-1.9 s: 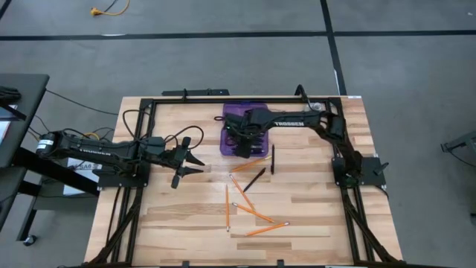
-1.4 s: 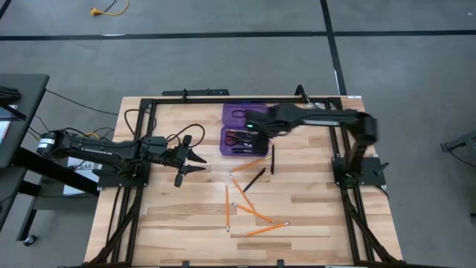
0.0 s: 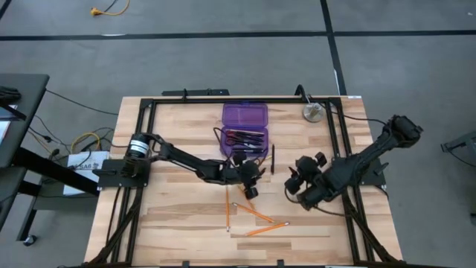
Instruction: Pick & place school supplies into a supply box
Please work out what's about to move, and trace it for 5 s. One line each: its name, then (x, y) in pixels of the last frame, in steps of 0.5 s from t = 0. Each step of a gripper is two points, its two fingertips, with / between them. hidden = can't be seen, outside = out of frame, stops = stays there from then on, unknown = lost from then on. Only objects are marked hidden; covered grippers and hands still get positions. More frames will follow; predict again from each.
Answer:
black pen: (254, 179) (254, 179) (254, 179) (254, 179) hidden hidden hidden (245, 143) stops
robot's left gripper: (260, 172)/(261, 177) (256, 174)/(259, 179) (254, 175)/(257, 181) (253, 176)/(256, 182) (253, 177)/(256, 182) (255, 179)/(256, 180) (250, 163)/(250, 164) (248, 143)/(248, 144) (239, 140)/(239, 141) (244, 136)/(244, 142) (238, 143)/(237, 151)
robot's right gripper: (289, 167)/(295, 162) (292, 178)/(297, 171) (292, 177)/(297, 171) (291, 177)/(297, 171) (291, 177)/(297, 171) (291, 177)/(296, 171) (291, 177)/(296, 171) (291, 178)/(296, 172) (290, 179)/(295, 173) (289, 180)/(293, 175) (285, 174)/(290, 169)

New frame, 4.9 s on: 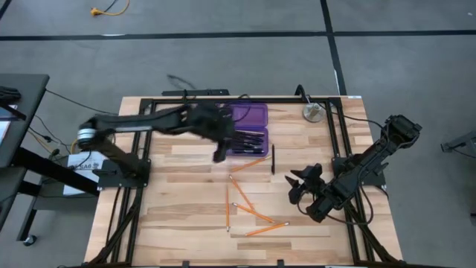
robot's left gripper: (244, 138)/(243, 145) (213, 158)/(212, 166) (205, 164)/(203, 172) (202, 170)/(200, 177) (203, 168)/(201, 176) (202, 174)/(199, 181) (199, 176)/(196, 184) stops
robot's right gripper: (285, 176)/(290, 172) (281, 163)/(287, 160) (271, 155)/(277, 152) (264, 155)/(270, 153) (262, 158)/(268, 155) (259, 155)/(266, 152) (264, 155)/(271, 153) (269, 160)/(276, 158) (270, 164)/(277, 161) (272, 169)/(278, 166) (275, 164)/(275, 164)

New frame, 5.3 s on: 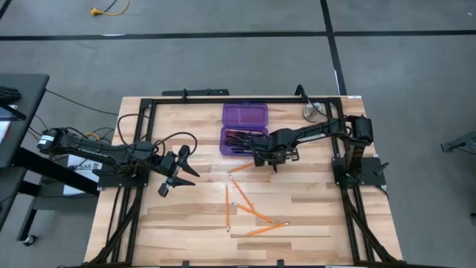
black pen: (272, 158) (277, 143) (267, 138) (249, 140) stops
robot's left gripper: (200, 177)/(196, 184) (200, 177)/(196, 184) (200, 177)/(196, 184) (200, 177)/(196, 184) (200, 176)/(197, 184) (201, 173)/(198, 181) (213, 164)/(212, 171) (229, 179)/(228, 186) (243, 171)/(243, 177) (247, 165)/(248, 171) (244, 162)/(245, 168)
robot's right gripper: (275, 161)/(275, 161) (283, 143)/(283, 143) (269, 133)/(269, 133) (250, 133)/(250, 133) (252, 135)/(253, 132) (254, 137)/(256, 131) (261, 126)/(263, 120) (291, 144)/(294, 138) (303, 158)/(306, 152) (304, 170)/(306, 164) (305, 174)/(307, 167)

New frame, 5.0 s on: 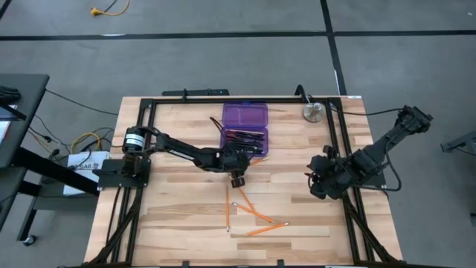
orange pencil: (248, 165) (248, 165) (249, 166) (250, 166) (252, 168) (252, 162) (247, 146) (245, 139) stops
robot's left gripper: (244, 162)/(245, 168) (243, 164)/(244, 170) (243, 166)/(243, 169) (243, 165)/(243, 165) (248, 167)/(248, 167) (247, 164)/(247, 164) (240, 144)/(240, 144) (241, 138)/(241, 138) (239, 139)/(239, 142) (241, 138)/(241, 143) (230, 157)/(228, 164)
robot's right gripper: (305, 174)/(307, 167) (305, 174)/(307, 168) (305, 174)/(307, 168) (304, 175)/(306, 168) (304, 175)/(306, 168) (304, 175)/(306, 168) (303, 175)/(305, 168) (305, 180)/(307, 174) (305, 182)/(307, 176) (298, 187)/(300, 181) (277, 194)/(278, 187)

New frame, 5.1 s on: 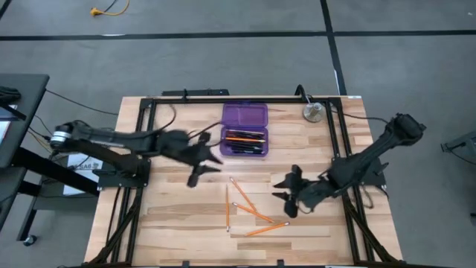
orange pencil: (244, 195) (244, 195) (244, 195) (244, 195) (244, 195) (244, 195) (244, 195) (246, 190) (247, 182) (248, 176) hidden
robot's left gripper: (224, 164)/(222, 170) (207, 173)/(206, 179) (205, 182)/(203, 188) (201, 191)/(199, 197) (199, 197)/(196, 203) stops
robot's right gripper: (273, 194)/(274, 187) (249, 193)/(251, 187) (237, 194)/(240, 188) (235, 193)/(238, 188) (235, 192)/(240, 184) (235, 193)/(240, 186) (238, 193)/(243, 186) (242, 184)/(244, 182) (246, 178)/(246, 178) (248, 163)/(248, 163) (236, 136)/(236, 136)

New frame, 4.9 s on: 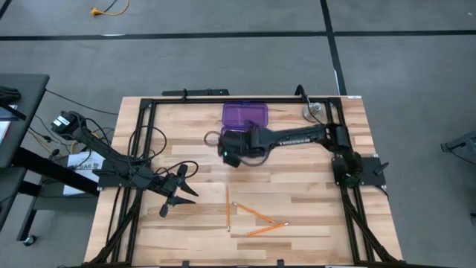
robot's right gripper: (236, 140)/(236, 140) (237, 133)/(237, 133) (240, 137)/(242, 134) (243, 143)/(245, 139) (248, 173)/(250, 168) (249, 195)/(251, 190) (249, 211)/(250, 205) (249, 215)/(250, 210) (251, 214)/(252, 209) (250, 209)/(252, 205) (249, 199)/(249, 199)

